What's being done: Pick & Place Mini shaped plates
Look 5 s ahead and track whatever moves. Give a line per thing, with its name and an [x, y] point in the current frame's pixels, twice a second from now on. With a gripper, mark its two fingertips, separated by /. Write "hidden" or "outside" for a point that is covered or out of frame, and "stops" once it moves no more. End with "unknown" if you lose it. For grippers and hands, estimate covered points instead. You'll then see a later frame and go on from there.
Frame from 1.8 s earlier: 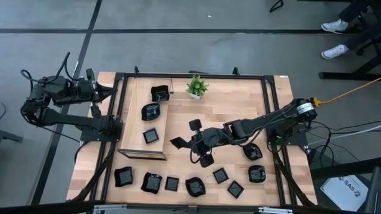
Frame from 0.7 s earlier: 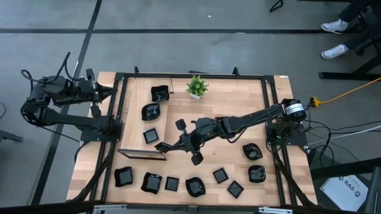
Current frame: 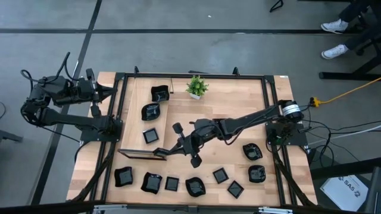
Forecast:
small black square plate: [161, 153] [156, 148] [152, 141] [151, 134] stops
robot's right gripper: [168, 154]/[168, 154] [163, 155]/[163, 155] [158, 141]/[158, 141] [156, 134]/[156, 134] [156, 136]/[156, 136] [156, 137]/[156, 135] [157, 138]/[156, 133] [160, 135]/[159, 131] [164, 130]/[163, 127] [162, 132]/[161, 132] [159, 129]/[159, 129]

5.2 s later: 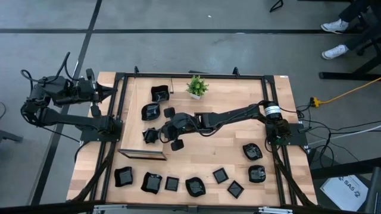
robot's right gripper: [158, 130]/[158, 130] [158, 130]/[158, 130] [155, 129]/[155, 129] [161, 126]/[161, 126] [161, 131]/[161, 131] [158, 134]/[158, 134] [158, 135]/[158, 135] [163, 133]/[163, 132] [160, 144]/[158, 139] [155, 142]/[153, 137] [156, 139]/[155, 137]

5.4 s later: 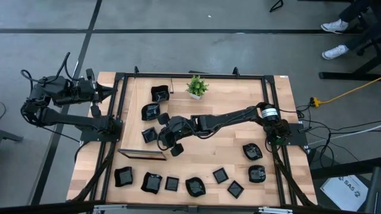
robot's right gripper: [155, 138]/[155, 138] [155, 136]/[155, 136] [154, 133]/[154, 133] [155, 133]/[155, 132] [158, 136]/[156, 131] [172, 148]/[170, 141] [189, 155]/[187, 149] [195, 154]/[194, 149] [195, 155]/[194, 150] [195, 158]/[194, 153] [201, 168]/[200, 162]

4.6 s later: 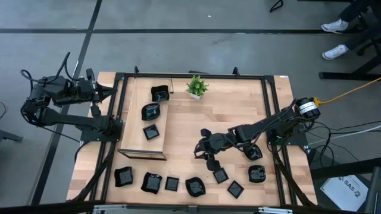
small black square plate: [220, 175] [220, 175] [220, 175] [220, 175] [220, 175] [220, 175] [220, 175] [220, 175] [220, 175] [219, 173] [211, 167]
robot's right gripper: [195, 158]/[194, 153] [203, 169]/[202, 164] [211, 168]/[211, 163] [216, 171]/[216, 167] [219, 174]/[220, 170] [222, 175]/[222, 170] [225, 173]/[227, 169] [225, 176]/[228, 172] [224, 176]/[226, 173] [223, 173]/[224, 173] [215, 167]/[215, 166]

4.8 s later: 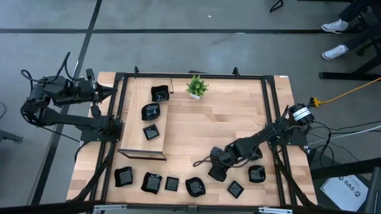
small black square plate: [216, 171] [204, 162] [188, 150] [176, 141] [169, 135] [158, 131] [149, 131] stops
robot's right gripper: [219, 169]/[219, 169] [207, 158]/[207, 158] [190, 142]/[190, 142] [177, 134]/[177, 134] [171, 128]/[171, 128] [160, 125]/[160, 125] [151, 126]/[151, 126] [153, 127]/[153, 126] [153, 129]/[154, 124] [159, 133]/[159, 126] [169, 145]/[169, 138]

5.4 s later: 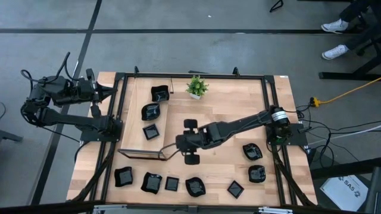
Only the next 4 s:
robot's right gripper: [182, 145]/[182, 140] [196, 147]/[197, 142] [202, 163]/[202, 158] [203, 173]/[204, 168] [199, 178]/[201, 174] [200, 183]/[201, 179] [199, 183]/[200, 179] [198, 185]/[199, 181] [197, 181]/[197, 180]

